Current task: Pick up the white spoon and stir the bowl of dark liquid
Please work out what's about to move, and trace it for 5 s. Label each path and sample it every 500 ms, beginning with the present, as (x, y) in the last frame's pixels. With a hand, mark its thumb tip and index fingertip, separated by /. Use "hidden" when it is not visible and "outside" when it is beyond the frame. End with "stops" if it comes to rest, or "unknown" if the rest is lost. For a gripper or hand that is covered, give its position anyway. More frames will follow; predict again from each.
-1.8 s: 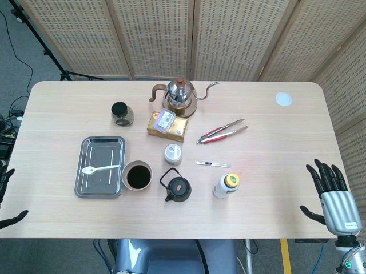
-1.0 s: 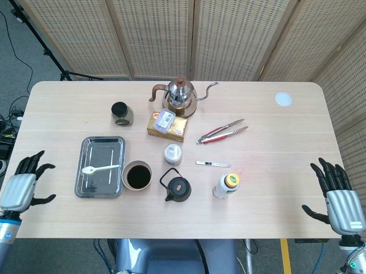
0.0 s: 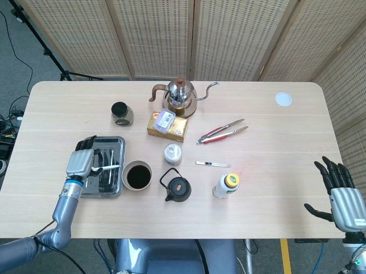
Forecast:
white plastic spoon: (99, 169) (99, 169) (99, 169) (99, 169) (99, 169) (100, 168) (103, 163) (109, 159) (122, 166) (135, 169) (141, 170)
left robot hand: (102, 169)/(102, 160) (106, 168)/(105, 162) (109, 168)/(109, 161) (113, 168)/(113, 161) (114, 168)/(115, 162) (114, 167)/(114, 163) (115, 164)/(115, 160) (117, 162)/(118, 158) (126, 170)/(126, 164) (135, 171)/(135, 167) (140, 172)/(140, 168)

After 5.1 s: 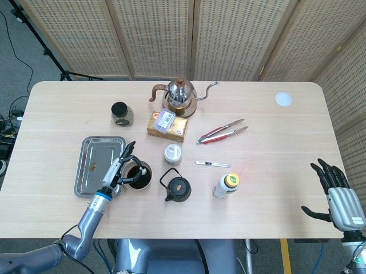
white plastic spoon: (142, 171) (141, 172) (141, 176) (137, 179) (137, 175) (145, 172) (145, 180) (136, 176) (141, 170) (145, 178) (137, 178)
left robot hand: (141, 172)/(141, 168) (144, 173)/(144, 169) (144, 178)/(145, 174) (141, 181)/(141, 178) (141, 177)/(141, 173) (149, 174)/(149, 170) (149, 183)/(149, 179) (140, 178)/(140, 174) (145, 173)/(145, 169) (150, 183)/(151, 179) (141, 181)/(141, 177)

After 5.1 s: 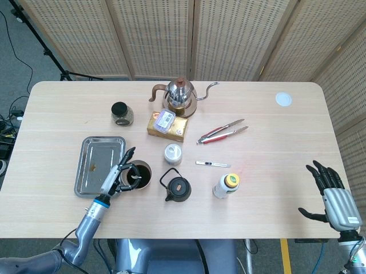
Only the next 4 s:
white plastic spoon: (135, 177) (145, 173) (144, 179) (139, 174) (143, 175) stops
left robot hand: (139, 179)/(138, 175) (149, 176)/(149, 171) (147, 182)/(147, 178) (143, 176)/(143, 172) (146, 176)/(146, 173) (146, 182)/(144, 169) (145, 186)/(138, 148) (117, 182)/(112, 143) (55, 192)/(47, 154)

